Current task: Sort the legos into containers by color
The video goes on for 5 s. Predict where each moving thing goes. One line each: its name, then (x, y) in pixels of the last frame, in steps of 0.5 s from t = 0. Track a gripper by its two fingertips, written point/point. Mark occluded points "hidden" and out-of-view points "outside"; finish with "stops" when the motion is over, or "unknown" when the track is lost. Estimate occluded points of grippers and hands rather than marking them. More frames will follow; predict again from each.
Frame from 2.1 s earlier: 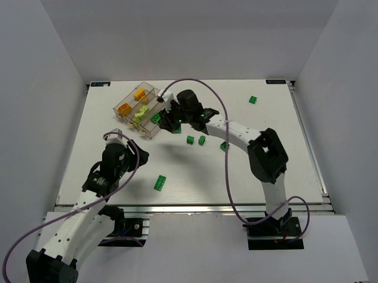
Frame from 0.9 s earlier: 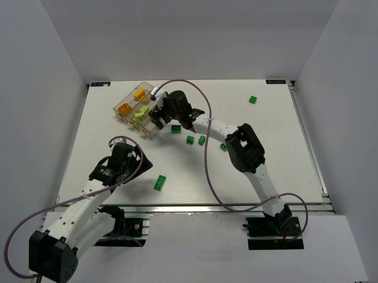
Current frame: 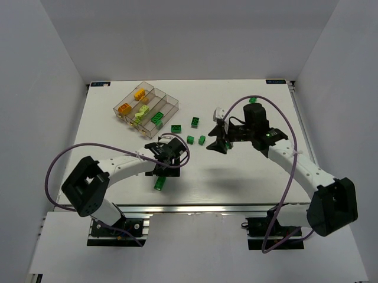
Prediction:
long green lego plate: (160, 183) (160, 183) (161, 183) (165, 182) (170, 181) (170, 154) (159, 123) (151, 110) (149, 127) stops
robot's left gripper: (153, 174)/(172, 175) (155, 177)/(173, 178) (159, 181)/(172, 180) (165, 181)/(172, 180) (168, 178)/(174, 178) (167, 149)/(174, 148) (156, 116)/(163, 116) (147, 109)/(153, 109) (141, 109)/(158, 110) (138, 127)/(157, 123) (138, 152)/(153, 144)
robot's right gripper: (206, 147)/(208, 135) (213, 147)/(216, 136) (215, 149)/(218, 138) (217, 148)/(219, 137) (217, 147)/(220, 136) (219, 146)/(223, 136) (221, 149)/(225, 138) (222, 148)/(225, 138) (222, 149)/(226, 137) (224, 146)/(234, 135) (223, 145)/(233, 137)

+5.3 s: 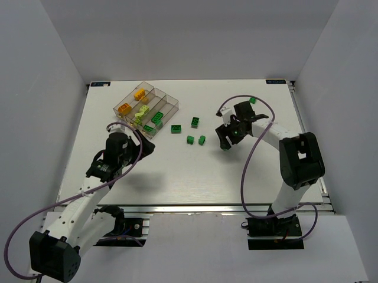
square green lego brick: (225, 146) (225, 146) hidden (193, 118) (170, 111) (156, 109) (156, 111) hidden (168, 111) hidden hidden
robot's left gripper: (138, 153)/(153, 145) (139, 152)/(154, 144) (139, 151)/(154, 143) (138, 149)/(153, 141) (133, 151)/(148, 143) (130, 156)/(145, 147) (130, 158)/(145, 149) (134, 160)/(147, 150) (149, 160)/(160, 151) (171, 150)/(184, 140) (181, 145)/(191, 133)
robot's right gripper: (222, 147)/(231, 140) (222, 149)/(229, 144) (222, 146)/(226, 142) (194, 123)/(196, 117) (158, 112)/(160, 106) (154, 110)/(157, 105) (155, 112)/(159, 108) (153, 115)/(163, 103) (186, 110)/(190, 101) (221, 141)/(226, 132) (230, 144)/(235, 136)

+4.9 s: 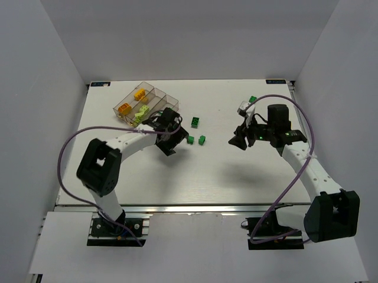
robot's left gripper: (175, 151)/(187, 139) (182, 148)/(191, 137) (187, 146)/(193, 138) (188, 143)/(191, 139) (164, 119)/(169, 119) (151, 115)/(156, 118) (144, 112)/(156, 118) (160, 114)/(167, 114) (167, 134)/(182, 125) (180, 131)/(190, 120) (175, 134)/(183, 124)
robot's right gripper: (228, 141)/(233, 133) (230, 144)/(236, 136) (230, 148)/(236, 140) (230, 148)/(235, 141) (230, 149)/(235, 141) (230, 149)/(235, 142) (230, 150)/(235, 142) (229, 152)/(234, 144) stops

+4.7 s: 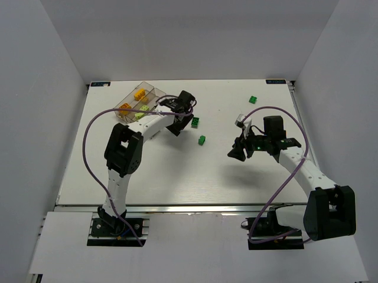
robot's left gripper: (178, 132)/(187, 121) (175, 134)/(183, 124) (173, 132)/(181, 124) (173, 131)/(177, 126) (177, 132)/(183, 129) (161, 109)/(168, 109) (147, 109)/(159, 111) (147, 112)/(158, 113) (140, 127)/(157, 122) (137, 144)/(151, 136) (134, 148)/(149, 139)
robot's right gripper: (228, 154)/(232, 146) (228, 154)/(233, 146) (228, 154)/(233, 146) (228, 154)/(233, 146) (228, 153)/(233, 146) (228, 154)/(233, 146) (228, 155)/(233, 147) (225, 152)/(230, 144) (207, 152)/(215, 140) (201, 147)/(211, 136) (200, 145)/(208, 135)

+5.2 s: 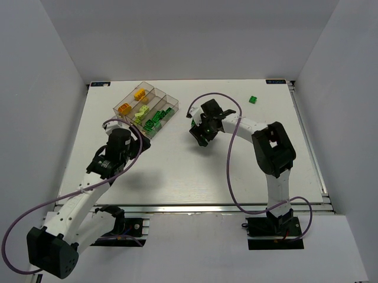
narrow green lego brick: hidden hidden hidden hidden hidden (153, 108) hidden (154, 121) (155, 120) (155, 120) hidden
robot's left gripper: (134, 148)/(148, 140) (132, 150)/(146, 141) (129, 150)/(144, 141) (126, 150)/(140, 141) (123, 150)/(137, 140) (123, 152)/(137, 142) (125, 156)/(139, 144) (133, 153)/(146, 143) (145, 150)/(157, 142) (174, 130)/(191, 126) (183, 119)/(199, 120)
robot's right gripper: (200, 145)/(207, 135) (200, 141)/(203, 136) (194, 139)/(197, 134) (175, 116)/(177, 110) (156, 115)/(159, 109) (151, 107)/(155, 103) (152, 111)/(157, 105) (151, 113)/(159, 103) (163, 105)/(171, 92) (213, 113)/(217, 107) (234, 127)/(234, 126)

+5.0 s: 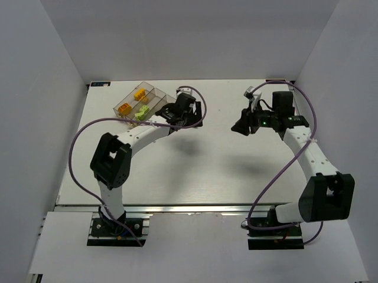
robot's left gripper: (182, 122)/(199, 121) (188, 118)/(203, 119) (190, 119)/(203, 121) (192, 120)/(200, 121) (190, 122)/(197, 122) (178, 99)/(186, 100) (150, 111)/(157, 111) (148, 120)/(155, 120) (143, 120)/(155, 119) (139, 123)/(154, 119) (132, 138)/(149, 130)
robot's right gripper: (231, 128)/(235, 124) (235, 128)/(236, 128) (237, 129)/(237, 129) (237, 129)/(237, 129) (237, 129)/(237, 129) (237, 130)/(237, 130) (237, 131)/(237, 131) (236, 133)/(237, 132) (236, 134)/(238, 132) (239, 125)/(246, 121) (247, 102)/(260, 100)

